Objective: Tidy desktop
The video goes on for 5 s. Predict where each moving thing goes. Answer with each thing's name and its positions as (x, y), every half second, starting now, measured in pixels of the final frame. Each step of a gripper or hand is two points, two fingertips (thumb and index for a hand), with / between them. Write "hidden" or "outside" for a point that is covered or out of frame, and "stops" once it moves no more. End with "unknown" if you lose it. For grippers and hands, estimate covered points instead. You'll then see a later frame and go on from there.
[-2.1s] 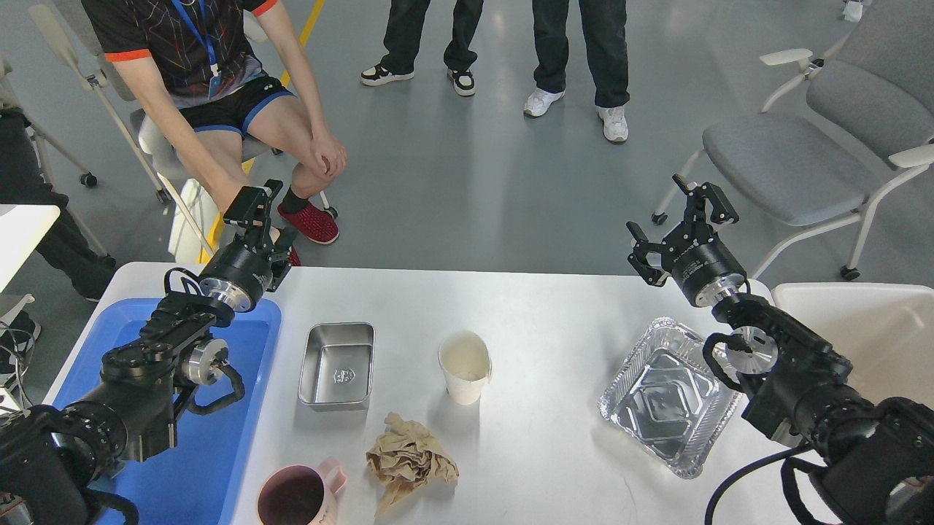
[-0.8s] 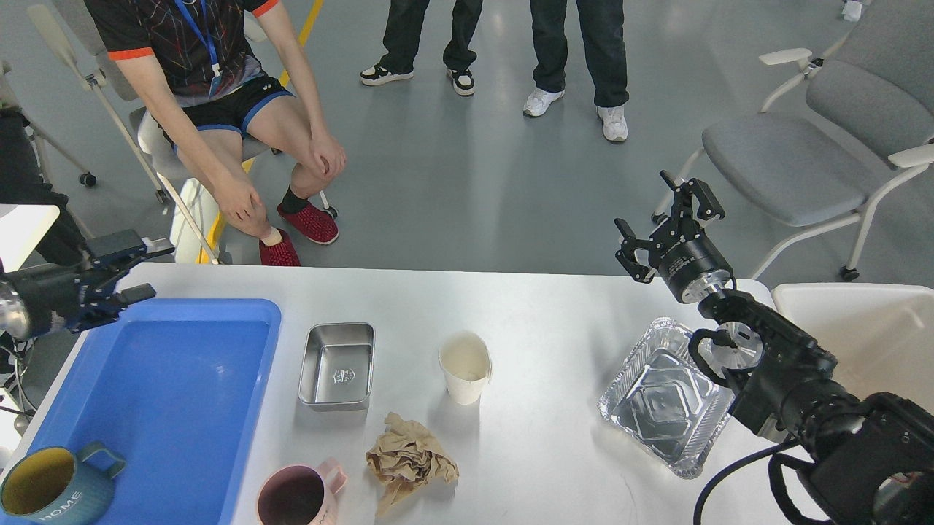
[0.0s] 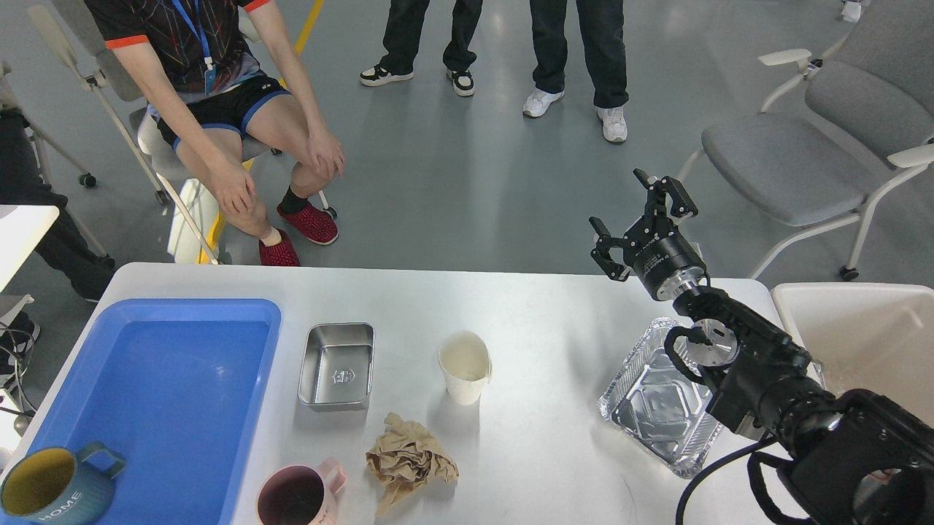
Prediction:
pink mug: (301, 499) (301, 499) (301, 499) (301, 499) (301, 499) (301, 501) (302, 503) (296, 510) (289, 510) (267, 460) (237, 392)
human hand on the left: (252, 185)/(248, 210) (245, 175)/(244, 203) (249, 125)/(256, 150) (241, 89)/(259, 112) (243, 71)/(265, 87) (252, 91)/(272, 105) (261, 111)/(279, 122) (262, 115)/(280, 125) (260, 115)/(279, 125) (253, 117)/(273, 127) (243, 119)/(263, 127)
human hand on the right: (315, 163)/(328, 176) (304, 149)/(318, 166) (263, 117)/(275, 139) (247, 95)/(259, 114) (244, 66)/(239, 86) (256, 88)/(250, 107) (268, 110)/(261, 127) (269, 114)/(262, 131) (267, 114)/(260, 131) (259, 115)/(252, 133) (245, 116)/(240, 135)
robot's left gripper: outside (164, 405)/(125, 416) (250, 466)/(214, 461) (276, 470)/(241, 462) (293, 490)/(260, 482) (312, 505)/(286, 496) (293, 514)/(281, 505) (274, 509)/(274, 509) (278, 507)/(278, 507) (271, 459)/(271, 459) (216, 341)/(216, 340)
robot's right gripper: (630, 168)/(591, 211) (621, 160)/(581, 204) (611, 160)/(572, 204) (607, 153)/(567, 198) (600, 149)/(560, 194) (600, 149)/(560, 194) (594, 151)/(555, 196) (595, 150)/(556, 195) (594, 146)/(555, 192) (593, 147)/(554, 192) (587, 142)/(548, 188)

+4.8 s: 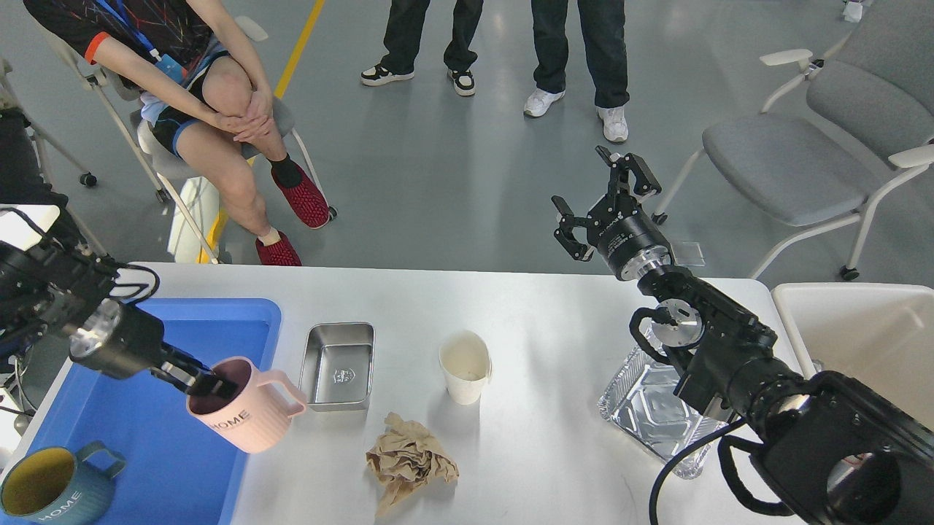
pink mug: (245, 404) (222, 368) (180, 383) (169, 429) (158, 475) (152, 485) (168, 472) stops
human hand on the left: (245, 120)/(266, 128) (238, 118)/(259, 125) (232, 111)/(255, 118) (237, 105)/(260, 113) (242, 100)/(265, 107) (243, 100)/(266, 108) (245, 103)/(268, 112) (239, 97)/(262, 106) (250, 95)/(271, 104) stops
human hand on the right: (248, 117)/(242, 136) (240, 114)/(237, 133) (233, 107)/(232, 126) (240, 102)/(237, 121) (246, 98)/(242, 117) (248, 99)/(243, 118) (251, 102)/(246, 121) (245, 97)/(239, 116) (256, 94)/(248, 114) stops
robot's left gripper: (234, 385)/(234, 384) (210, 330)/(210, 330) (146, 384)/(145, 384) (111, 454)/(109, 453) (145, 473)/(131, 466) (165, 462)/(126, 446) (171, 478)/(133, 462) (120, 421)/(76, 409) outside outside (142, 271)/(96, 263)
robot's right gripper: (592, 145)/(553, 190) (584, 140)/(545, 187) (583, 140)/(544, 186) (582, 141)/(543, 187) (584, 143)/(545, 189) (582, 141)/(543, 188) (582, 140)/(543, 187) (582, 140)/(543, 186) (580, 141)/(541, 188) stops

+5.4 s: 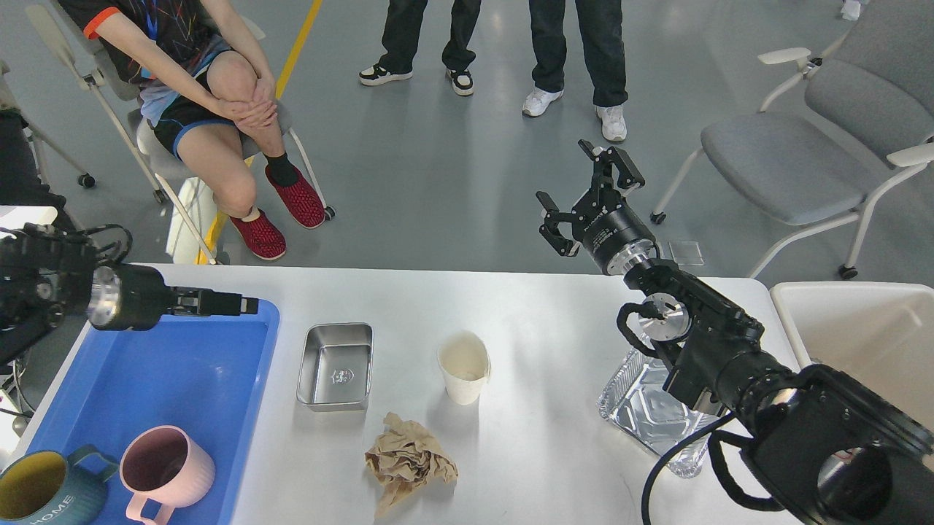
small steel tray: (337, 365) (337, 365) (337, 365) (337, 365) (318, 369) (316, 336) (324, 290) (306, 256) (274, 240) (241, 245) (203, 277)
robot's left gripper: (286, 308)/(247, 307) (327, 347)/(289, 347) (334, 361)/(305, 358) (330, 358)/(314, 356) (302, 360)/(302, 360) (304, 353)/(303, 353) (315, 290)/(314, 290) (305, 193)/(304, 193) (280, 200)/(278, 200) (216, 239)/(214, 239) (177, 279)/(175, 279)

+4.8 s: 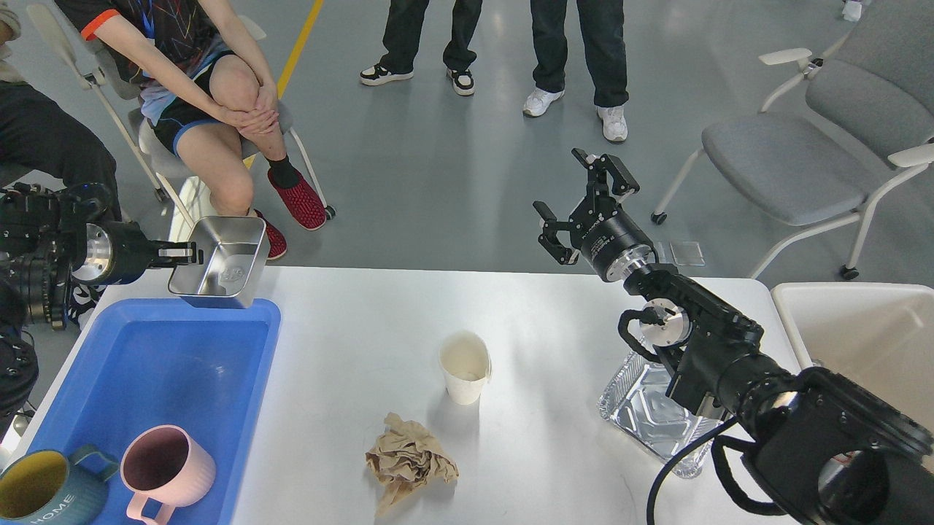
small steel tray: (220, 261) (180, 299) (178, 319) (185, 327) (191, 335) (191, 335) (192, 337) (207, 343) stops
human hand on the left: (252, 112)/(274, 121) (254, 117)/(276, 125) (252, 117)/(275, 127) (248, 118)/(271, 128) (248, 126)/(271, 135) (262, 135)/(283, 142) stops
human hand on the right: (258, 108)/(252, 128) (261, 112)/(255, 133) (259, 113)/(253, 133) (255, 114)/(249, 134) (255, 123)/(251, 143) (270, 131)/(263, 150) stops
robot's left gripper: (192, 260)/(190, 260) (155, 302)/(152, 303) (162, 313)/(144, 317) (182, 324)/(147, 332) (190, 329)/(139, 338) (189, 328)/(138, 339) (188, 328)/(137, 338) (188, 328)/(137, 339) (182, 282)/(131, 293) (125, 197)/(99, 241) (202, 178)/(217, 228)
robot's right gripper: (568, 149)/(534, 197) (571, 155)/(538, 203) (577, 161)/(544, 208) (578, 164)/(545, 211) (578, 165)/(545, 213) (575, 167)/(543, 215) (575, 165)/(543, 212) (575, 164)/(543, 211) (576, 162)/(543, 210) (581, 164)/(548, 212) (602, 170)/(569, 217)

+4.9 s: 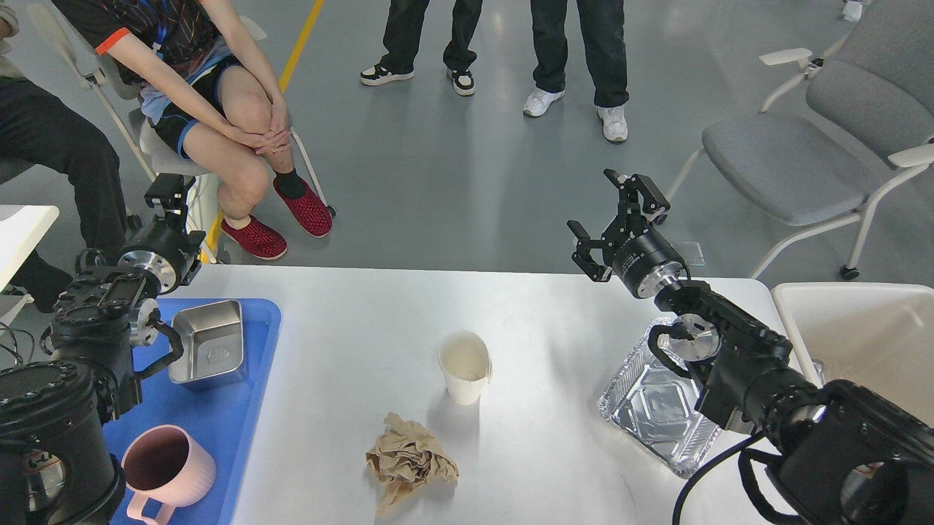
robot's left gripper: (184, 180)/(192, 230) (301, 196)/(317, 245) (239, 178)/(250, 227) (334, 230)/(331, 280) (281, 173)/(313, 219) (308, 185)/(340, 232) (376, 221)/(391, 272) (349, 212)/(366, 262) (325, 212)/(342, 262) (312, 214)/(329, 264) (310, 222)/(327, 272)
robot's right gripper: (601, 168)/(568, 215) (602, 180)/(568, 226) (600, 179)/(566, 225) (598, 180)/(565, 226) (599, 186)/(565, 232) (599, 193)/(566, 238) (598, 192)/(565, 238) (585, 210)/(567, 260) (725, 212)/(724, 262) outside outside

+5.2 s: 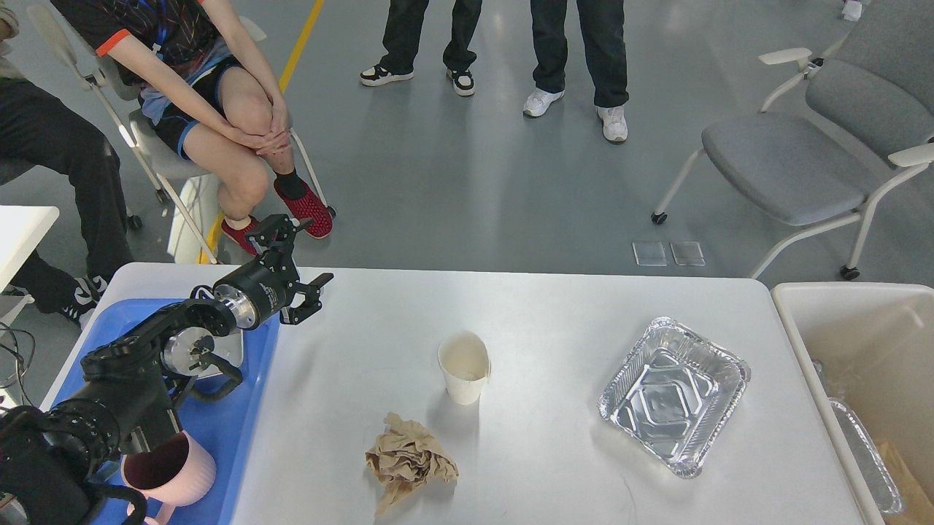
robot's left gripper: (312, 222)/(329, 272) (310, 225)/(326, 275) (309, 231)/(325, 281) (310, 231)/(326, 281) (312, 231)/(328, 281) (311, 233)/(327, 283) (310, 233)/(325, 283) (308, 234)/(325, 284) (306, 238)/(322, 287) stops
robot's right gripper: outside outside (903, 284)/(933, 326) (807, 292)/(841, 321) (776, 299)/(809, 328) (738, 317)/(777, 331) (695, 328)/(736, 333) (690, 328)/(734, 328) (673, 337)/(715, 336) (677, 346)/(715, 343) (689, 350)/(700, 349)

